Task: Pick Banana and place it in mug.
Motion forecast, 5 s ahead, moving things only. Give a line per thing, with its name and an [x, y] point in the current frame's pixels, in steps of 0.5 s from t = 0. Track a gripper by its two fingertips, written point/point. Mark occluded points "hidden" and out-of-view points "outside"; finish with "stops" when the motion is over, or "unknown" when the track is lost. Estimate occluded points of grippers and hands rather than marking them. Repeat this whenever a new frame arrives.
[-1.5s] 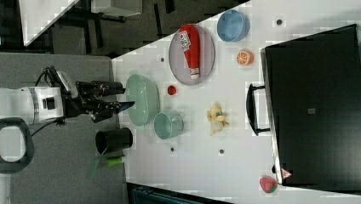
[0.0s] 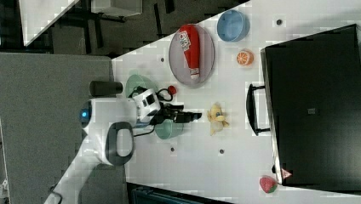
yellow peeled toy banana: [217, 119] [217, 119] [217, 119] [213, 116] [199, 110] [156, 109] [141, 113] [149, 122] [157, 131] [162, 132] [166, 128]
black robot gripper: [195, 116]/[202, 115] [206, 117]/[212, 117] [216, 118]/[222, 118] [216, 116]/[221, 117] [196, 111]/[201, 111] [152, 112]/[156, 111] [136, 117]/[141, 116] [144, 124]/[148, 124] [151, 132]/[155, 133] [147, 128]/[155, 132] [138, 120]/[150, 128]

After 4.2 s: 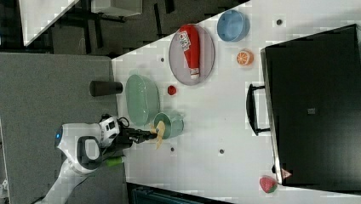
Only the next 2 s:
yellow peeled toy banana: [160, 134] [163, 131] [166, 128] stops
black robot gripper: [153, 134]/[157, 135] [144, 126]/[153, 131] [133, 118]/[147, 129] [118, 111]/[134, 134] [107, 107]/[125, 137]

